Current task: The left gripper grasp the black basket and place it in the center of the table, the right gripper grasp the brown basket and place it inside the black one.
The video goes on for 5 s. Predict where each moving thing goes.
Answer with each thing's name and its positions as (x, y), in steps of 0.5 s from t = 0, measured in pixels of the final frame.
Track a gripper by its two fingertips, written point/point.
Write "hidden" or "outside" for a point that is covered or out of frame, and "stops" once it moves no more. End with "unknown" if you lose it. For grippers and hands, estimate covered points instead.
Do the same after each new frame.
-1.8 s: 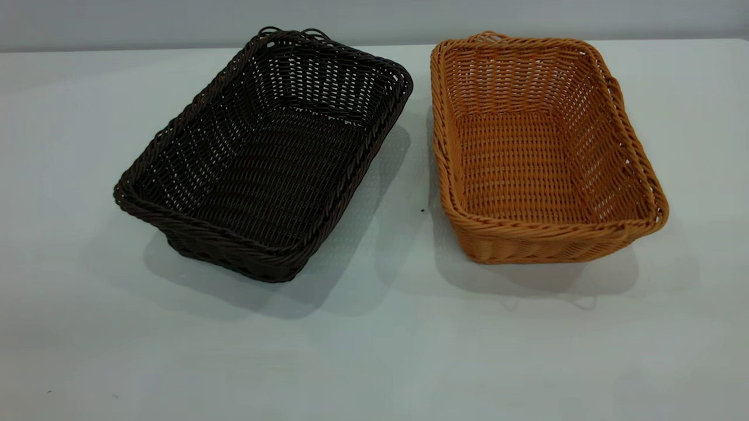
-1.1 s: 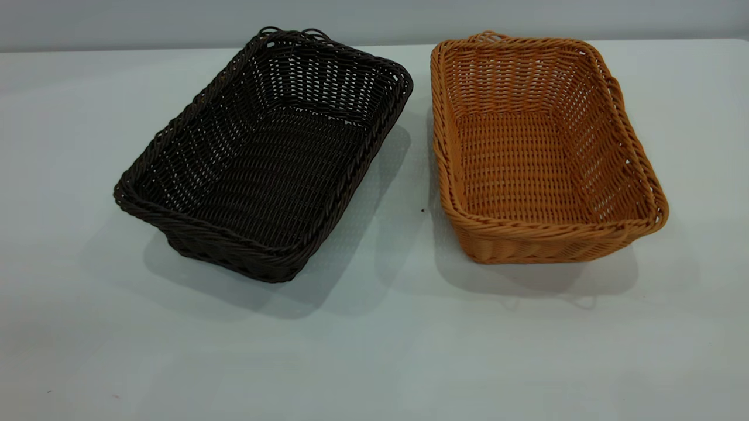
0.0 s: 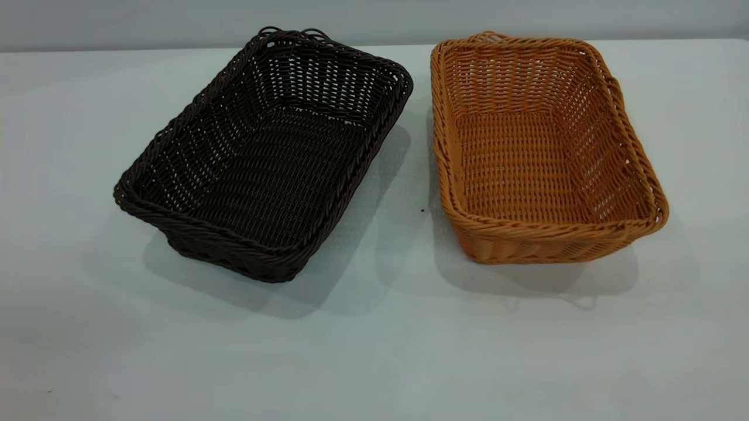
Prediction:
black wicker basket: (267, 156) (267, 156) (267, 156) (267, 156) (267, 156) (267, 156) (267, 156) (269, 157) (268, 170) (286, 195) (313, 210)
brown wicker basket: (542, 150) (542, 150) (542, 150) (542, 150) (542, 150) (542, 150) (539, 147) (532, 137) (545, 77) (579, 9) (592, 0)
robot's left gripper: outside outside outside outside outside (12, 53)/(62, 48) (145, 93)/(186, 93) (209, 147)/(234, 149) (218, 153)/(222, 155) (276, 145)/(277, 150) (337, 156)/(336, 162)
robot's right gripper: outside outside outside (482, 182)/(532, 244) (453, 200)/(480, 260) (512, 238)/(531, 292) (499, 213)/(515, 265) (506, 224)/(517, 258) (551, 149)/(555, 158) (627, 71)/(632, 82) outside

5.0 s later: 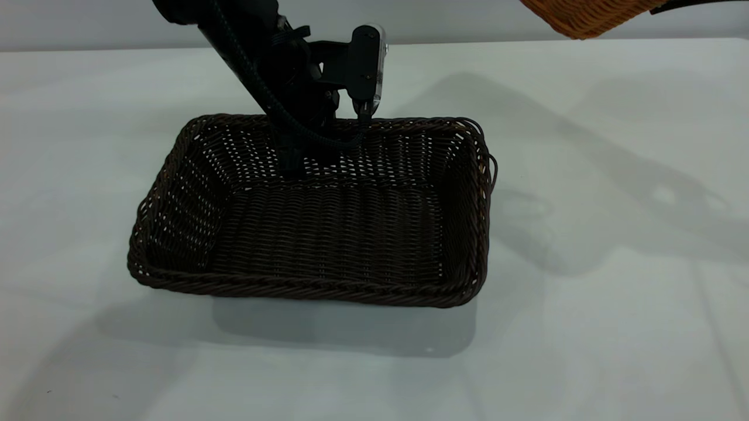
black wicker basket: (314, 210) (325, 199) (325, 199) (325, 203) (325, 206) (329, 205) stops
brown wicker basket: (591, 0) (591, 0) (603, 6) (471, 79) (339, 153) (328, 165) (337, 166) stops
robot's left gripper: (337, 156)/(336, 162) (340, 112)/(340, 141) outside outside outside outside outside stops
robot's right gripper: outside outside/(655, 2) (662, 38)/(669, 48) (496, 143)/(505, 150) (455, 207)/(464, 210) (445, 196)/(479, 207) (491, 82)/(541, 85) outside outside outside outside

